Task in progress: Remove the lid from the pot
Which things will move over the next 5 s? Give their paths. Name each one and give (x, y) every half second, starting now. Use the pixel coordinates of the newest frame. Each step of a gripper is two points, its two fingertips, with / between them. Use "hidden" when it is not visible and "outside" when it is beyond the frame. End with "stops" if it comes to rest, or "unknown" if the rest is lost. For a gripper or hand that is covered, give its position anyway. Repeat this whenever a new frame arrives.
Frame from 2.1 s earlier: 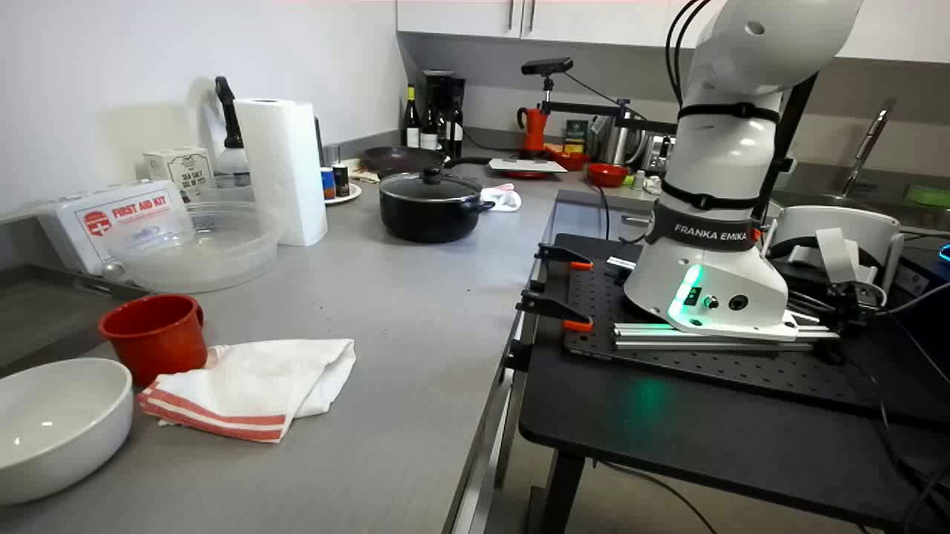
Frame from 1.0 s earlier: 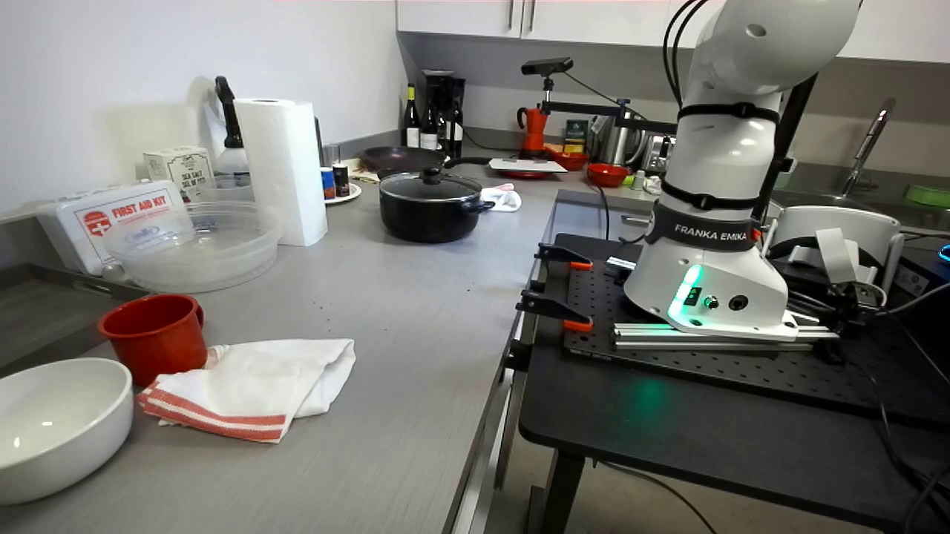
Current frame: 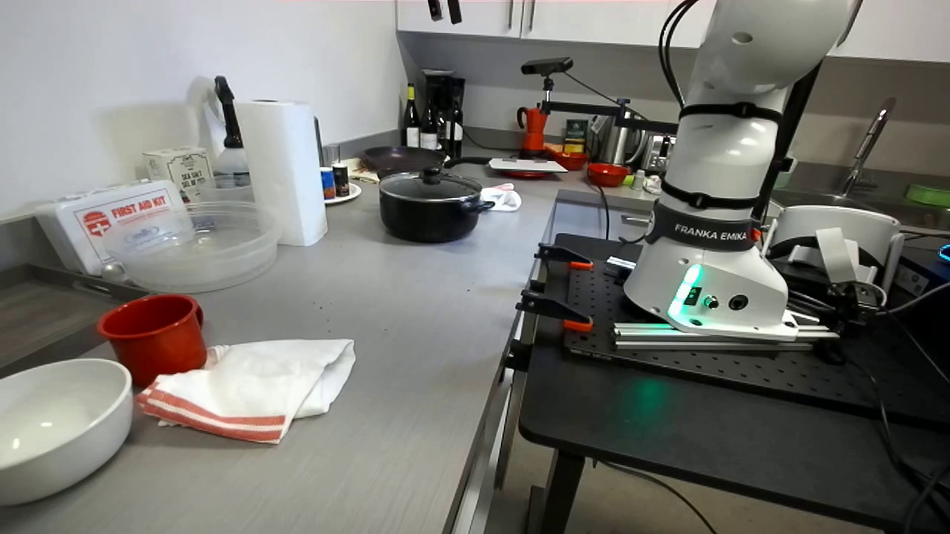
gripper: (457, 23)/(439, 22) (451, 50)/(439, 45) (443, 81)/(434, 77) (438, 108)/(429, 107) (439, 127)/(431, 127) (444, 144)/(436, 145) (446, 159)/(439, 161) (447, 164)/(440, 167) (447, 166)/(440, 169) stops

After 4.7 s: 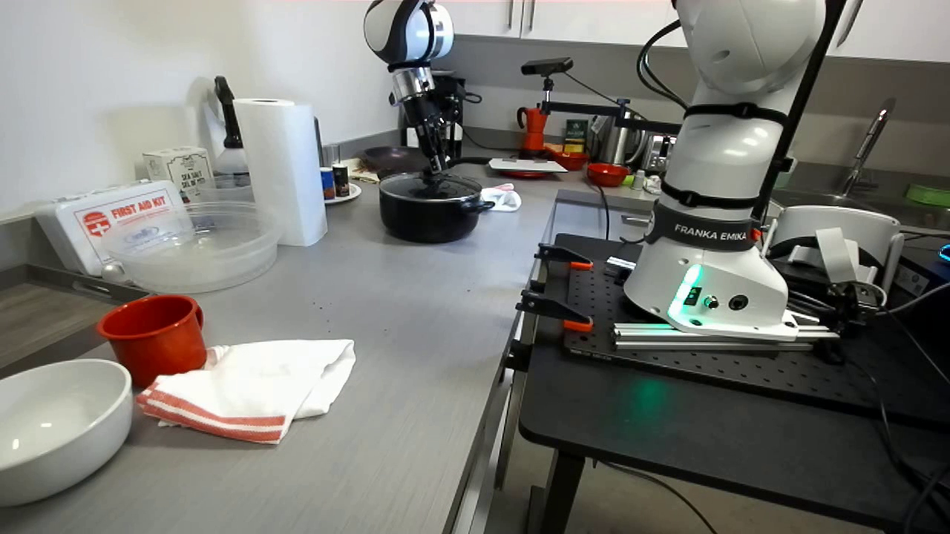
glass lid with black knob: (430, 185) (428, 184) (426, 184) (425, 184) (425, 184) (425, 184) (424, 184) (423, 183) (419, 172) (411, 160) (401, 170)
gripper: (444, 169)/(438, 173) (443, 172)/(440, 174) (443, 174)/(442, 175) (442, 169)/(437, 172) (436, 165)/(430, 169) (434, 171)/(429, 174) (431, 169)/(427, 171) (431, 168)/(427, 171) (428, 155)/(424, 157) (422, 144)/(418, 147) (410, 153)/(408, 156)

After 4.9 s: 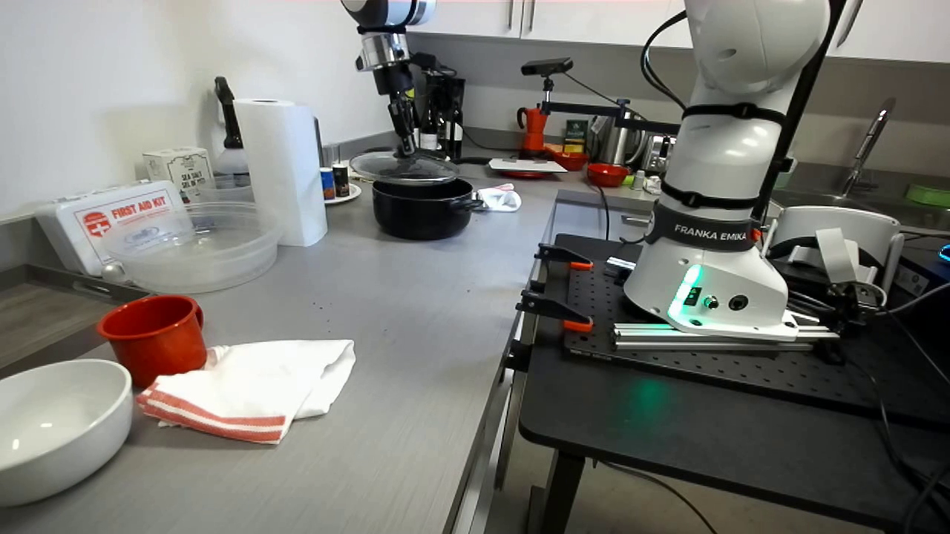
glass lid with black knob: (404, 166) (394, 180) (387, 195) (388, 209) (396, 225) (406, 237) (412, 243) (412, 238) (408, 237) (409, 244) (416, 253)
gripper: (413, 150)/(411, 153) (399, 159)/(399, 165) (389, 172)/(392, 180) (389, 185)/(395, 195) (395, 199)/(404, 210) (401, 209)/(413, 221) (409, 218)/(422, 229) (410, 213)/(423, 220) (406, 212)/(418, 218) (407, 222)/(419, 227) (418, 238)/(430, 243)

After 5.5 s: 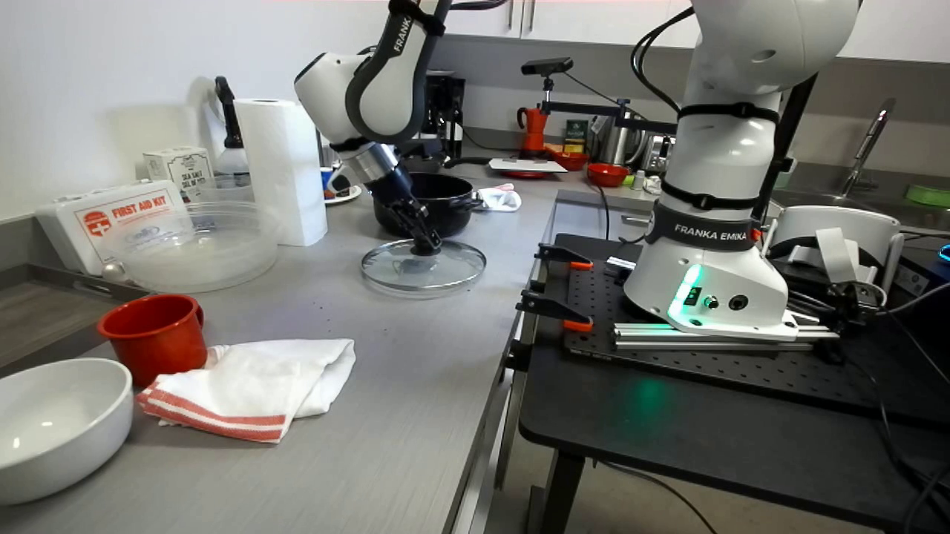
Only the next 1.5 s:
gripper: (422, 241)/(435, 245) (423, 240)/(442, 246) (420, 238)/(445, 246) (408, 219)/(435, 228)

